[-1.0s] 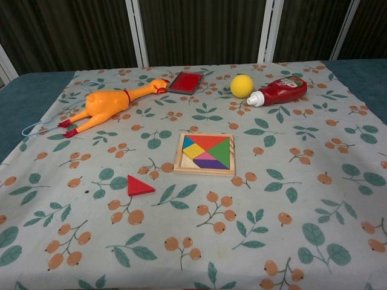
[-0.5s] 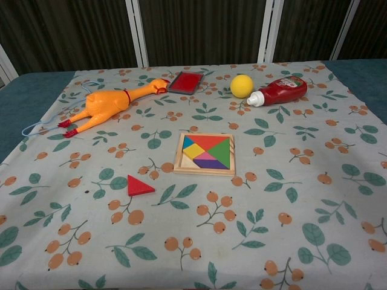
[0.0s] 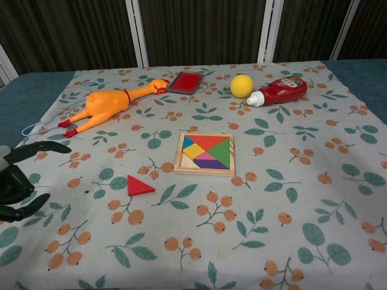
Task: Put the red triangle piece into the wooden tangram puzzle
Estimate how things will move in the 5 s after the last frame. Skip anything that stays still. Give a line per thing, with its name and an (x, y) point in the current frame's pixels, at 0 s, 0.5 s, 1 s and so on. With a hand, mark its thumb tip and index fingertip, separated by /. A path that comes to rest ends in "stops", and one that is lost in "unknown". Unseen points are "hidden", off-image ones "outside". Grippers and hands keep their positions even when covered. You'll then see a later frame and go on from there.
red triangle piece: (138, 187) (138, 187) (138, 186) (138, 184) (144, 166) (175, 154) (193, 157) (190, 157) (187, 158) stops
left robot hand: (50, 195)/(71, 150) (112, 192)/(125, 167) (135, 194)/(145, 171) (136, 191)/(142, 177) (142, 173)/(148, 159) (174, 162)/(178, 148) (192, 164)/(198, 150) (188, 165)/(195, 151) (184, 165)/(191, 152) stops

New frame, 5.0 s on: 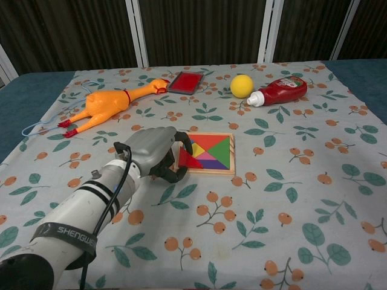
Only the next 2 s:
left robot hand: (186, 167)/(192, 155) (186, 167)/(193, 155) (186, 166)/(193, 153) (186, 166)/(195, 144) (166, 153)/(178, 126)

